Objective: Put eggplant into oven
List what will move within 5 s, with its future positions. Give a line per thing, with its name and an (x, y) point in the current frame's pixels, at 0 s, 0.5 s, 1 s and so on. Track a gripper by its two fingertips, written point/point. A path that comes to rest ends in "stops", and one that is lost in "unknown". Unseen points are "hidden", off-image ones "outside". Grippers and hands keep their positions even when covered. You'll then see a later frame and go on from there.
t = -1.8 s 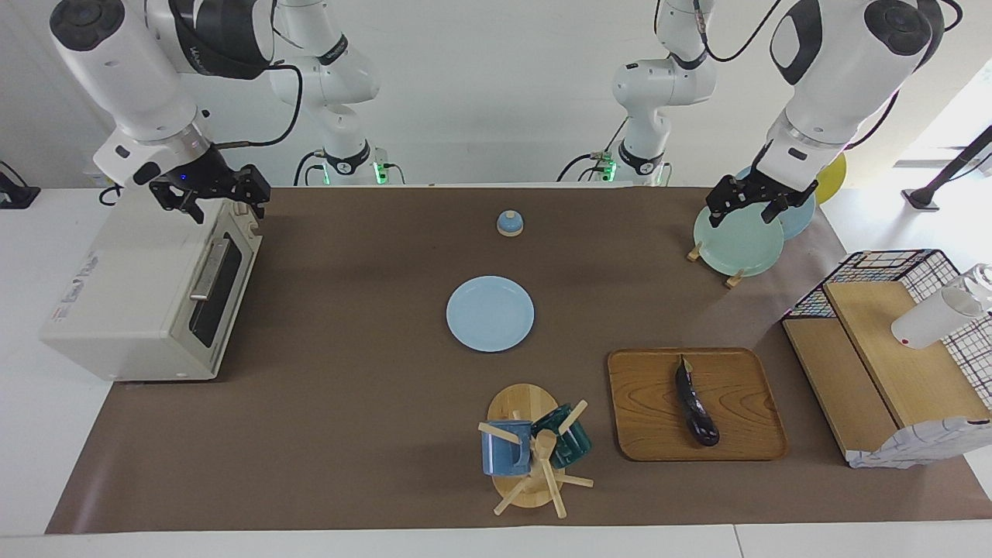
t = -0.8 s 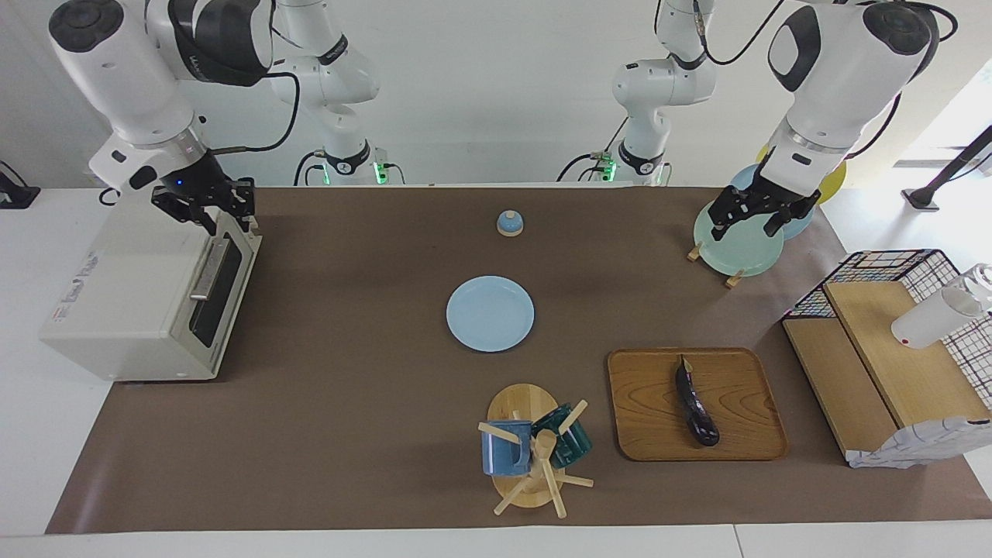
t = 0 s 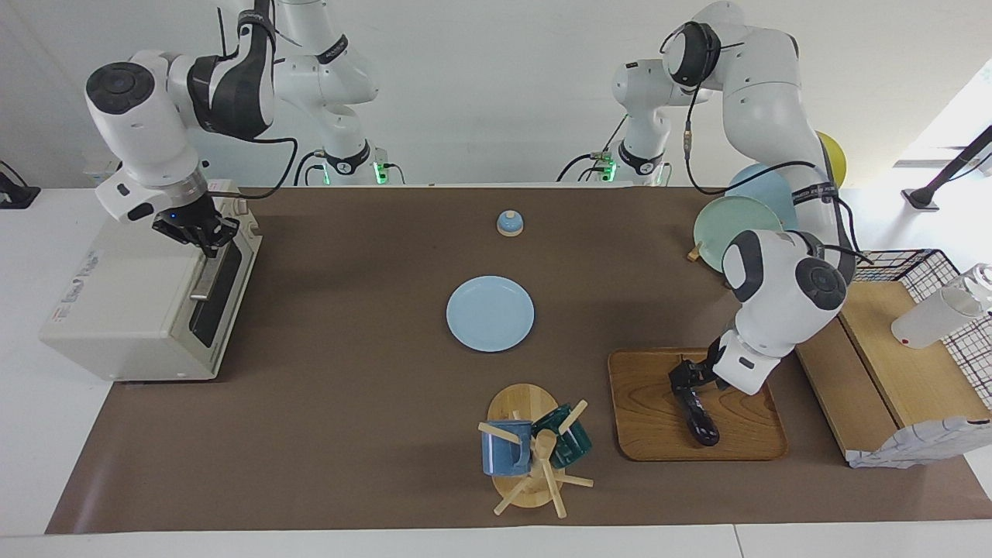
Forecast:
dark purple eggplant: (696, 405) (696, 405) (696, 405) (693, 386) (656, 321) (536, 294) (507, 305) (504, 311) (485, 313) stops
oven door with glass window: (219, 291) (219, 291) (235, 299) (251, 306) (265, 313) stops
robot's left gripper: (680, 392)/(721, 387) (674, 406)/(715, 401) (669, 406)/(703, 403) (683, 395)/(697, 394) (641, 318)/(656, 315) (520, 296)/(534, 293) (493, 307)/(506, 305) (493, 310)/(509, 309) (511, 314)/(552, 309) (646, 301)/(691, 295) (713, 255)/(762, 254)
robot's right gripper: (211, 254)/(211, 254) (214, 266)/(215, 266) (238, 272)/(239, 272) (295, 300)/(296, 300) (310, 312)/(310, 312) (319, 319)/(319, 319) (340, 320)/(354, 320) (328, 310)/(357, 311) (341, 307)/(385, 304) (451, 290)/(497, 286) (513, 308)/(551, 304)

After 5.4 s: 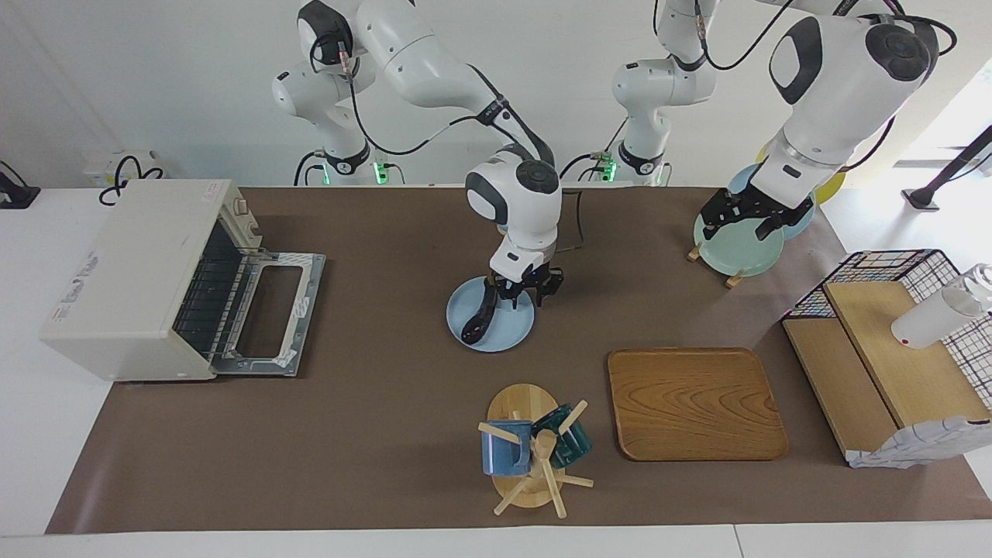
dark purple eggplant: (482, 313) (477, 312) (436, 308) (338, 304) (232, 301) (201, 305) stops
light blue plate: (490, 313) (486, 312) (446, 307) (350, 301) (248, 293) (217, 303) stops
robot's right gripper: (515, 308)/(538, 306) (518, 307)/(528, 306) (501, 296)/(502, 296) (385, 299)/(386, 299) (293, 281)/(295, 281) (259, 289)/(260, 289) (253, 288)/(265, 286) (268, 295)/(290, 291) (317, 318)/(318, 317) stops

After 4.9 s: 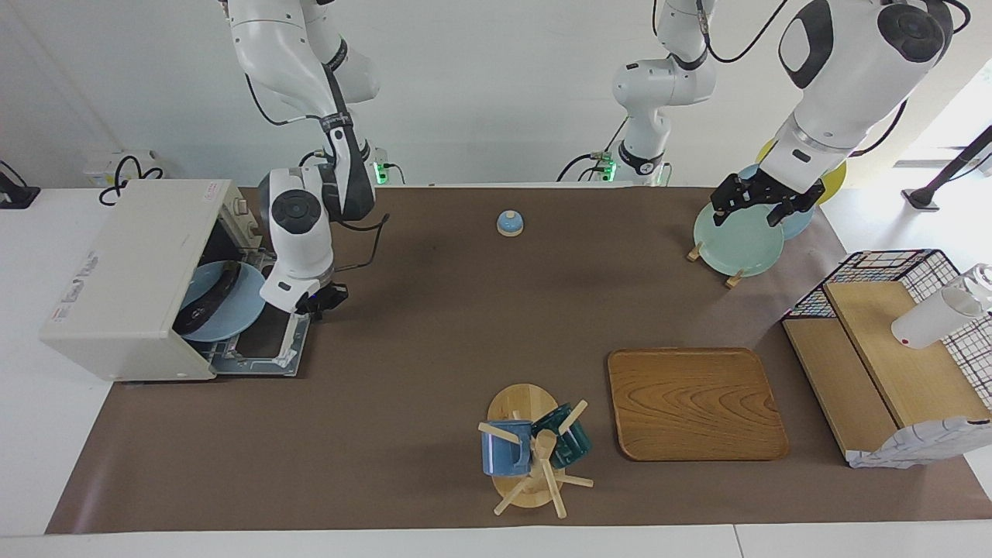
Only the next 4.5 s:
light blue plate: (222, 301) (221, 300) (209, 298) (184, 302) stops
oven door with glass window: (270, 313) (269, 313) (257, 308) (226, 294) stops
robot's right gripper: (317, 318)/(318, 318) (316, 316)/(316, 316) (295, 302)/(296, 302) (233, 275)/(233, 275) (216, 246)/(219, 246) (204, 231)/(250, 222) (209, 221)/(265, 213) (204, 216)/(261, 210) stops

